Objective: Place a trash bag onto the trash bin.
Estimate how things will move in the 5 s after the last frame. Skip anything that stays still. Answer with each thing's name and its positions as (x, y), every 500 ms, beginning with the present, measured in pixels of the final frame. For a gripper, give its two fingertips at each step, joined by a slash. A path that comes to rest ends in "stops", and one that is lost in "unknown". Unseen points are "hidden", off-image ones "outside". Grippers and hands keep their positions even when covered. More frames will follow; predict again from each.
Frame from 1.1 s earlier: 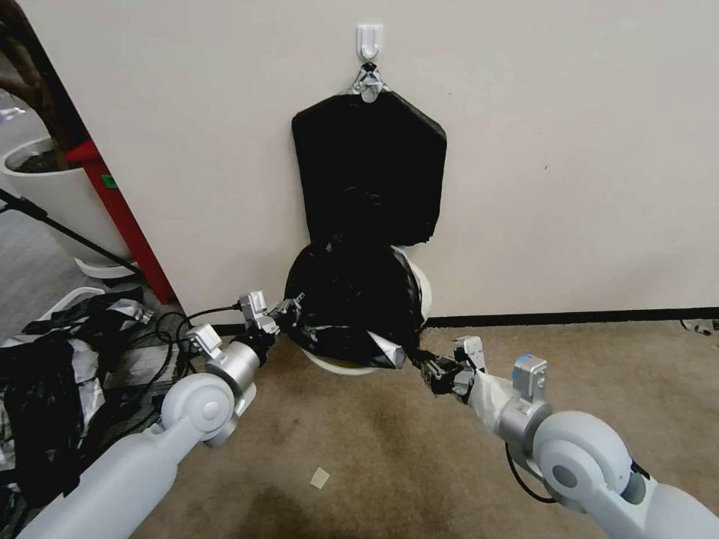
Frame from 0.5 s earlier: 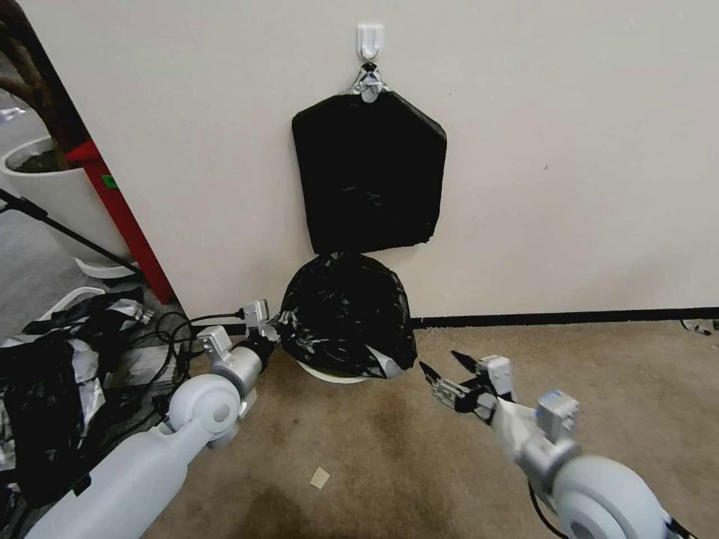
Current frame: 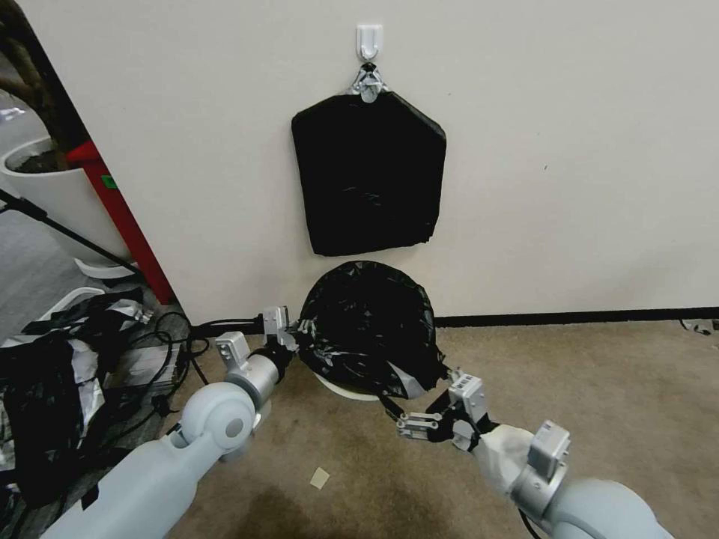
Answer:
black trash bag: (370, 329) (372, 331) (374, 333) (376, 335) (383, 334) (379, 327) (376, 333) (386, 350) (396, 362) (401, 366) (406, 372)
white trash bin: (367, 334) (370, 334) (373, 334) (376, 335) (382, 336) (378, 329) (376, 335) (386, 352) (396, 363) (401, 367) (406, 373)
left gripper: (321, 325)/(316, 330) (323, 324)/(317, 330) (325, 323)/(319, 329) (326, 322)/(320, 329) (333, 329)/(326, 336) (331, 322)/(324, 329) (330, 323)/(324, 329) (341, 334)/(334, 339) (351, 341)/(343, 346) (356, 343)/(348, 349) (361, 347)/(353, 353)
right gripper: (379, 394)/(431, 359) (375, 402)/(410, 378) (371, 409)/(388, 396) (367, 415)/(371, 411) (399, 408)/(403, 404) (403, 411)/(415, 396) (415, 400)/(431, 382) (414, 378)/(428, 365) (397, 359)/(408, 352) (385, 351)/(394, 347) (382, 355)/(391, 350)

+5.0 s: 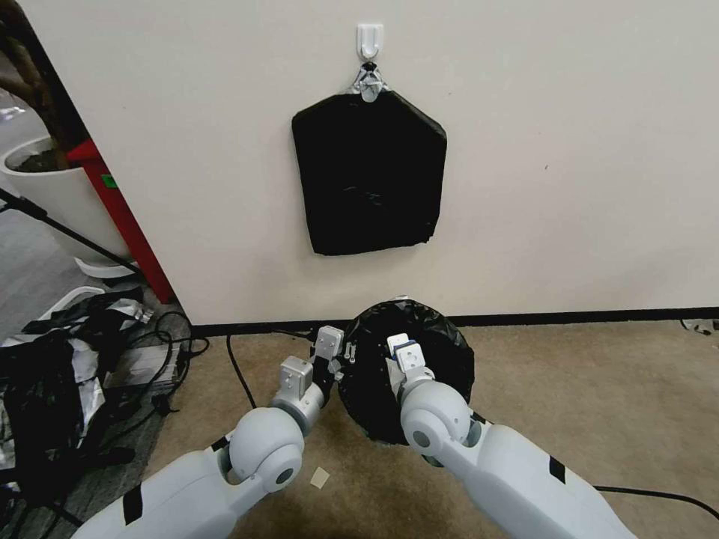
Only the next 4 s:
black trash bag: (406, 372) (408, 381) (411, 384) (399, 381) (391, 380) (389, 387) stops
white trash bin: (406, 373) (408, 382) (410, 386) (399, 383) (390, 383) (388, 391) stops
left gripper: (361, 347)/(353, 353) (362, 354)/(354, 359) (364, 355)/(356, 360) (355, 351)/(347, 357) (346, 354)/(338, 359) (344, 364)/(336, 369) (324, 368)/(326, 372) (262, 366)/(293, 368) (201, 364)/(259, 364)
right gripper: (382, 355)/(391, 350) (376, 358)/(385, 354) (375, 358)/(384, 354) (384, 353)/(393, 347) (396, 349)/(404, 343) (406, 354)/(412, 348) (417, 361)/(432, 355) (455, 355)/(492, 348) (492, 348)/(552, 341)

